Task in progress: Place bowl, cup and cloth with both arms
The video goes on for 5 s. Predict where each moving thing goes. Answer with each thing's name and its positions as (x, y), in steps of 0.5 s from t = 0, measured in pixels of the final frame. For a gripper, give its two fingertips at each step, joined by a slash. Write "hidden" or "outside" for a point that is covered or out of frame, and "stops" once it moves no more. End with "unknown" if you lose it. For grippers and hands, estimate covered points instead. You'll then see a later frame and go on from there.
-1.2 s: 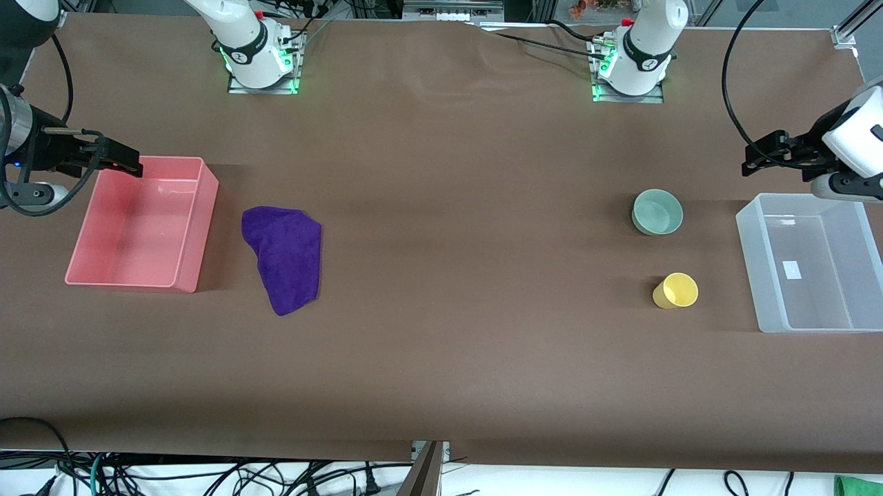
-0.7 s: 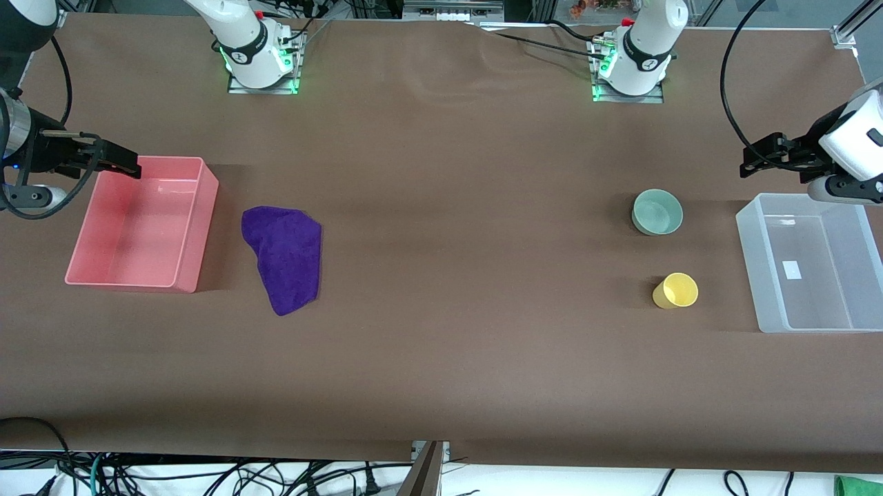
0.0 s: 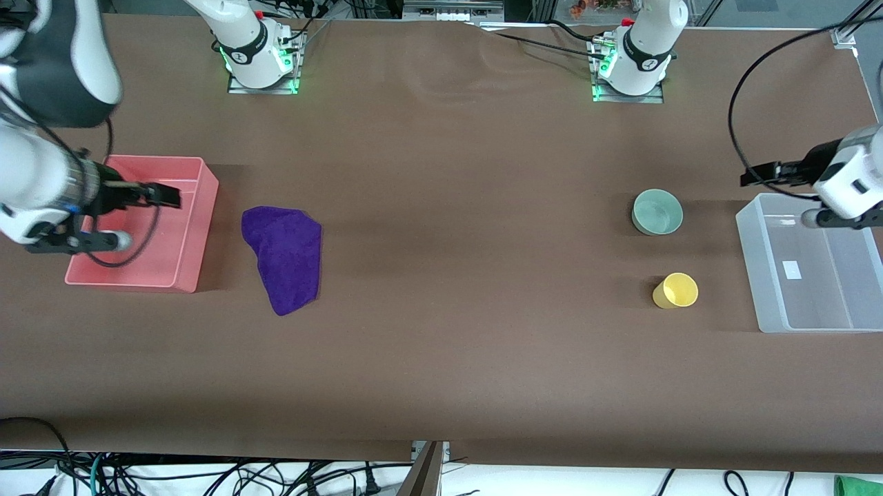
purple cloth: (284, 256) (284, 256) (284, 256) (288, 258) (285, 259) (229, 247) (150, 217) (136, 207) (153, 213) (160, 215) (160, 215)
green bowl: (657, 212) (657, 212) (657, 212) (661, 214) (726, 209) (804, 212) (817, 238) (806, 253) (797, 256) stops
robot's left gripper: (742, 181)/(788, 180) (711, 208)/(745, 215) (676, 217)/(701, 227) (676, 222)/(680, 224) (714, 222)/(714, 223) (841, 218)/(842, 218) (845, 258)/(846, 258) (814, 261)/(823, 265) (822, 262)/(861, 280) (723, 276)/(761, 286) (705, 295)/(738, 301)
robot's right gripper: (126, 204)/(175, 202) (222, 237)/(263, 237) (267, 249)/(303, 247) (282, 255)/(310, 252) (291, 254)/(297, 253) (224, 244)/(231, 243) (120, 210)/(127, 209) (123, 195)/(130, 194) (125, 199)/(149, 197) (86, 208)/(132, 199) (46, 199)/(103, 185)

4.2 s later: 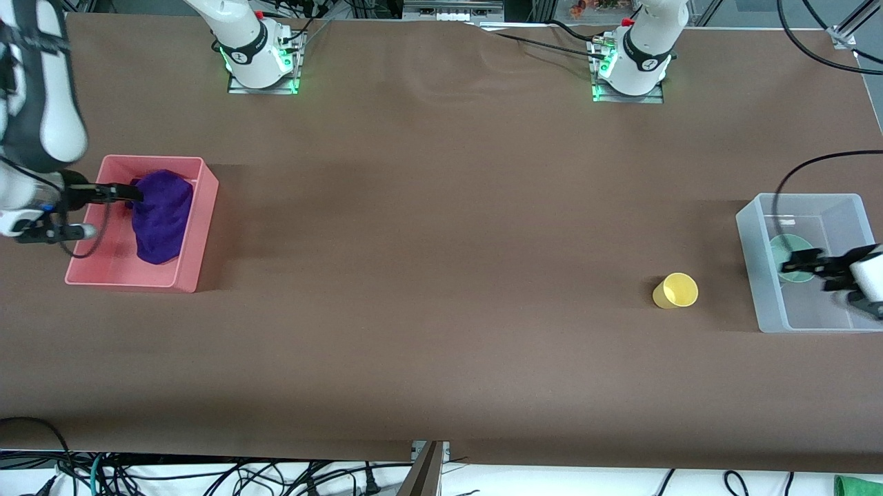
yellow cup: (676, 291) (676, 291) (676, 291) (681, 290) (701, 285) (727, 280) (814, 248) (810, 251) (797, 258) stops
robot's left gripper: (781, 269)/(821, 284) (711, 284)/(747, 292) (701, 298)/(732, 303) (684, 293)/(705, 297) (687, 291)/(691, 292) (740, 280)/(741, 280) (835, 251)/(836, 251) (830, 255)/(832, 255) (822, 259)/(843, 268) (806, 238)/(857, 249) (783, 208)/(839, 210)
robot's right gripper: (104, 199)/(139, 197) (81, 207)/(132, 194) (53, 195)/(111, 184) (80, 184)/(137, 183) stops

